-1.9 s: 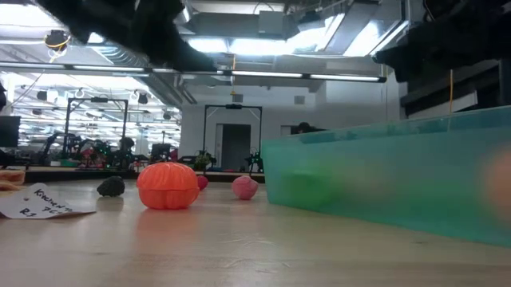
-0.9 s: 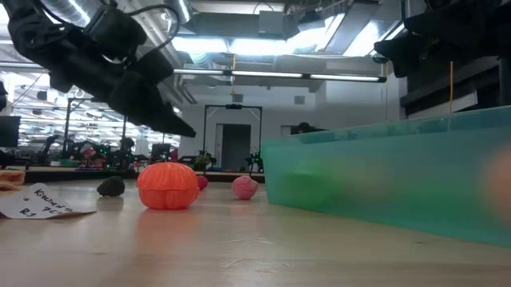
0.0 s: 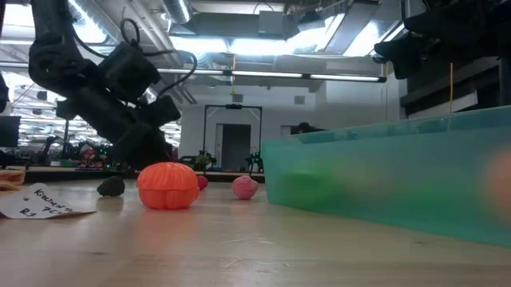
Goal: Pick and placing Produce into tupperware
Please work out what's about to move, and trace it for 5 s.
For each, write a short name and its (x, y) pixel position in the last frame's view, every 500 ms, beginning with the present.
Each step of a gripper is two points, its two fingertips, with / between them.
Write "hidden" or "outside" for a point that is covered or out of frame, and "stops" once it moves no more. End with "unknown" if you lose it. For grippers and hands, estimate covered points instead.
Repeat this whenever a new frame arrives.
red toy raspberry: (200, 183) (200, 183) (200, 183) (200, 183) (201, 183) (209, 159) (215, 93) (208, 75) (250, 61) (292, 48) (302, 50)
robot's left gripper: (190, 183)/(188, 185) (205, 189)/(207, 191) (202, 194)/(203, 196) (200, 196)/(201, 198) (200, 197)/(201, 197) (216, 167)/(216, 165) (224, 99)/(222, 94) (217, 78)/(212, 72) (250, 66)/(245, 59) (299, 52)/(295, 45) (306, 57)/(302, 52)
robot's right gripper: (406, 25)/(375, 48) (406, 25)/(375, 48) (406, 27)/(375, 49) (406, 27)/(375, 50) (406, 28)/(376, 51) (406, 29)/(376, 51) (406, 29)/(376, 51) (406, 29)/(376, 51) (414, 28)/(380, 53) (439, 38)/(399, 63) (441, 48)/(401, 72)

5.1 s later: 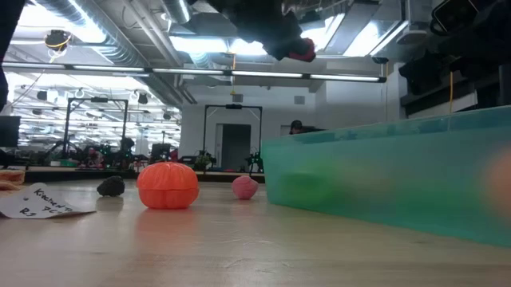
red toy raspberry: (303, 50) (324, 52) (354, 81) (370, 104) hidden hidden hidden hidden hidden hidden hidden
robot's left gripper: (310, 57)/(306, 52) (327, 53)/(324, 49) (360, 94)/(358, 92) (375, 125)/(374, 125) (362, 138)/(361, 139) (363, 136)/(363, 137) (337, 91)/(335, 88) (255, 58)/(252, 53) (186, 98)/(182, 94) (142, 143)/(136, 140) (118, 149)/(109, 146)
robot's right gripper: (441, 48)/(401, 72) (441, 48)/(401, 71) (441, 48)/(401, 72) (441, 48)/(401, 72) (441, 48)/(401, 72) (441, 49)/(401, 72) (441, 51)/(402, 76) (430, 55)/(395, 78) (404, 50)/(373, 74) (390, 62)/(362, 84) (389, 61)/(361, 83)

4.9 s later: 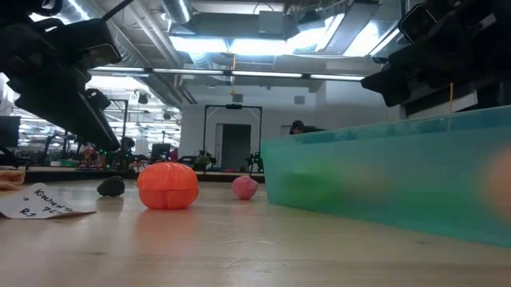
dark toy blackberry: (112, 187) (112, 187) (112, 187) (112, 187) (112, 187) (122, 171) (154, 124) (198, 104) (237, 108) (249, 93) (246, 99)
robot's left gripper: (118, 149)/(110, 146) (118, 149)/(109, 146) (116, 191)/(110, 195) (116, 197)/(110, 202) (114, 199)/(111, 201) (119, 191)/(115, 193) (158, 134)/(156, 134) (208, 99)/(206, 98) (239, 112)/(239, 114) (253, 98)/(252, 99) (249, 102)/(249, 104)
robot's right gripper: (389, 62)/(361, 84) (388, 58)/(361, 81) (388, 58)/(361, 81) (388, 58)/(361, 81) (388, 58)/(361, 81) (388, 58)/(361, 81) (387, 53)/(360, 78) (354, 57)/(348, 88) (312, 73)/(317, 101) (268, 79)/(276, 105) (240, 80)/(248, 103)

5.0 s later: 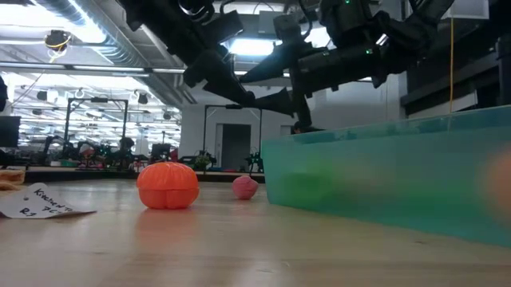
robot's right gripper: (240, 80)/(248, 103) (240, 82)/(248, 105) (241, 86)/(247, 105) (243, 93)/(247, 104) (242, 91)/(247, 105) (241, 87)/(249, 107) (243, 90)/(251, 108) (232, 90)/(240, 109) (231, 91)/(238, 111) (232, 95)/(240, 116) (233, 97)/(241, 116)

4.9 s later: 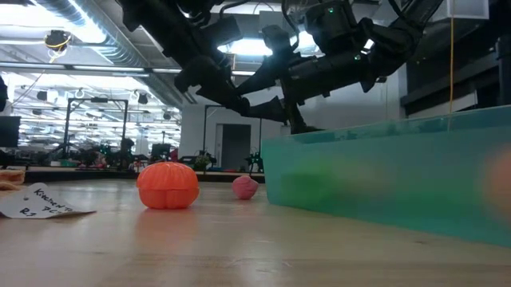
dark toy blackberry: (241, 105) (240, 105) (239, 105) (239, 106) (239, 106) (238, 106) (238, 104) (236, 100) (259, 62) (301, 58) (349, 69)
robot's left gripper: (244, 108)/(243, 110) (243, 107)/(243, 109) (242, 107)/(242, 109) (242, 108)/(242, 110) (242, 108)/(242, 111) (242, 106)/(241, 112) (232, 106)/(229, 111) (215, 86)/(213, 87) (203, 89)/(202, 89) (191, 68)/(190, 65) (193, 65)/(190, 61)
robot's right gripper: (233, 97)/(241, 116) (233, 97)/(241, 116) (235, 101)/(240, 114) (235, 103)/(240, 114) (235, 103)/(239, 111) (235, 103)/(239, 111) (234, 101)/(238, 109) (234, 93)/(236, 103) (257, 60)/(256, 67) (295, 52)/(293, 58) (351, 68)/(345, 75)

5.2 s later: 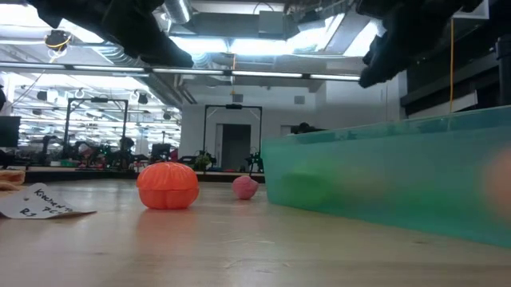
dark toy blackberry: (370, 77) (403, 84) hidden hidden hidden hidden hidden hidden hidden hidden hidden
robot's left gripper: (193, 66)/(190, 61) (193, 66)/(190, 61) (193, 66)/(190, 61) (193, 66)/(190, 61) (193, 66)/(190, 62) (192, 67)/(190, 62) (186, 78)/(183, 74) (180, 87)/(176, 83) (197, 107)/(192, 107) (227, 136)/(221, 135) (222, 181)/(215, 184)
robot's right gripper: (371, 76)/(365, 83) (407, 84)/(400, 91) (459, 132)/(451, 137) (490, 167)/(480, 169) (489, 183)/(475, 183) (445, 138)/(433, 145) (342, 65)/(341, 74) (319, 43)/(318, 56) (325, 60)/(324, 71) (322, 63)/(321, 74) (322, 65)/(321, 75)

